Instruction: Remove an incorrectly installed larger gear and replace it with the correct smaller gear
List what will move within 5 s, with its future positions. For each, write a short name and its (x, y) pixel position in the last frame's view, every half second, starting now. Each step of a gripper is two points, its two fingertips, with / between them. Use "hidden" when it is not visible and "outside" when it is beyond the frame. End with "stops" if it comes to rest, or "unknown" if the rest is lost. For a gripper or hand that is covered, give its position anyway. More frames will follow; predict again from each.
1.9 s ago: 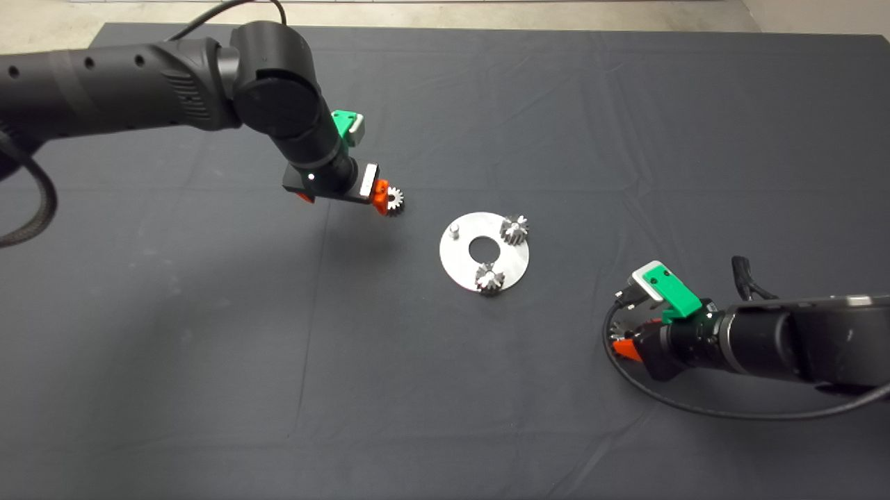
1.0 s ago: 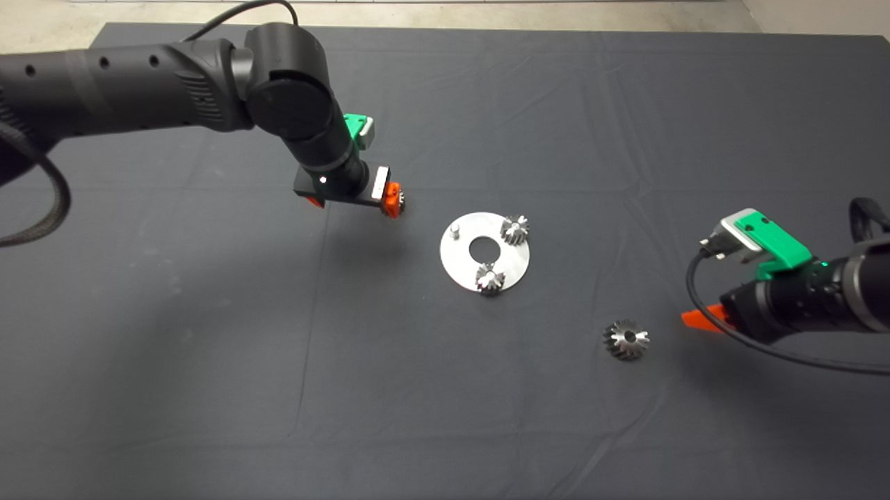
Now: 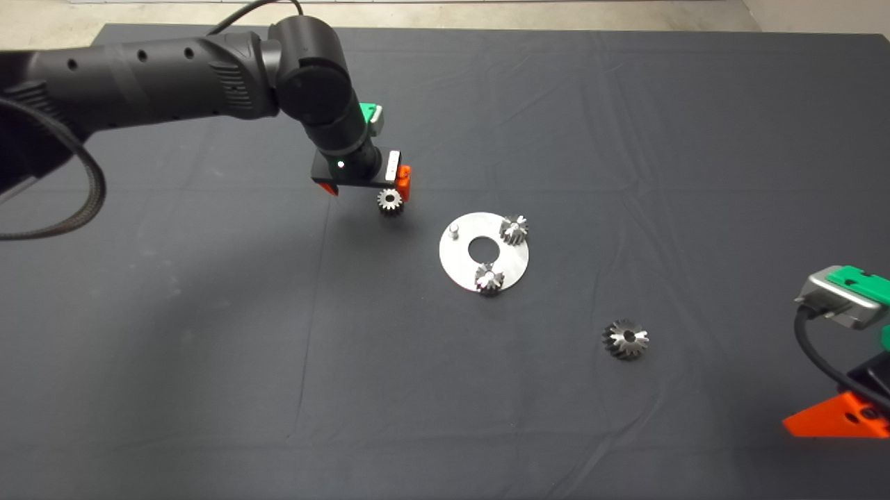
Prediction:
left gripper: (335, 196)/(405, 201) (346, 194)/(413, 201) (357, 191)/(422, 199) (361, 193)/(425, 202) (363, 196)/(422, 204) (360, 197)/(413, 208) (364, 198)/(412, 208) (369, 199)/(412, 209) (371, 201)/(409, 210) stops

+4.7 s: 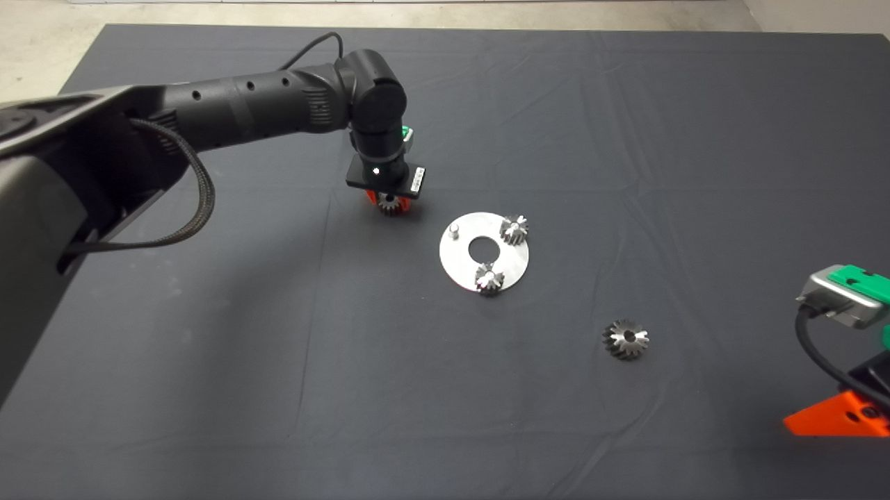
small silver gear: (389, 201) (388, 207) (397, 207) (419, 202) (442, 212) (448, 214) (447, 212) (443, 214) (441, 221) (446, 221) (449, 221)
left gripper: (374, 204)/(405, 211) (372, 208)/(404, 215) (380, 209)/(412, 215) (402, 205)/(436, 208) (426, 215)/(460, 219) (431, 215)/(465, 221) (430, 214)/(464, 220) (427, 215)/(460, 222) (426, 223)/(458, 229) (430, 222)/(463, 228) (432, 222)/(466, 228)

